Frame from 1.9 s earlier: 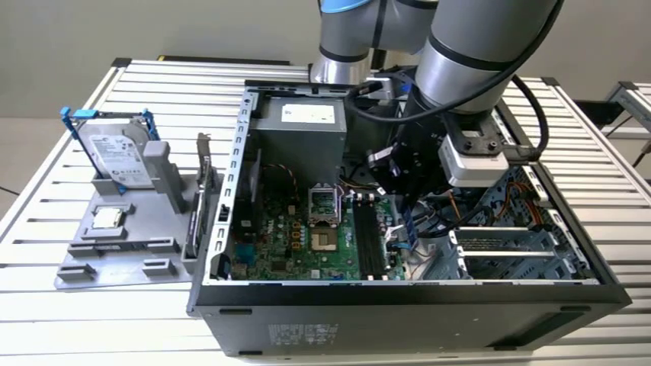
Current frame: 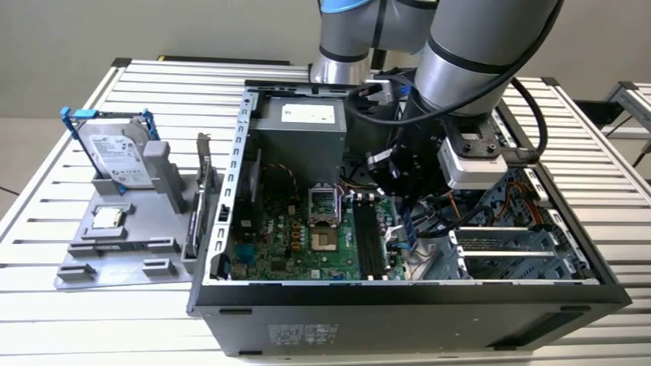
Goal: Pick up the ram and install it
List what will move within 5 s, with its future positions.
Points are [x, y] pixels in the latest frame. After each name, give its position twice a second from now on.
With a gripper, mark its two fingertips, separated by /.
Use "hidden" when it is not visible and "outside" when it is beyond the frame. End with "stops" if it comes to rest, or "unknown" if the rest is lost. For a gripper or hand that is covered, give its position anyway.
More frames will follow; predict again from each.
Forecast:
blue RAM stick: [410, 228] [407, 229] [404, 230] [402, 231] [399, 232] [397, 232] stops
gripper: [403, 209]/[403, 209] [402, 210]/[402, 210] [398, 212]/[398, 212] [395, 214]/[395, 214] [394, 215]/[394, 215] stops

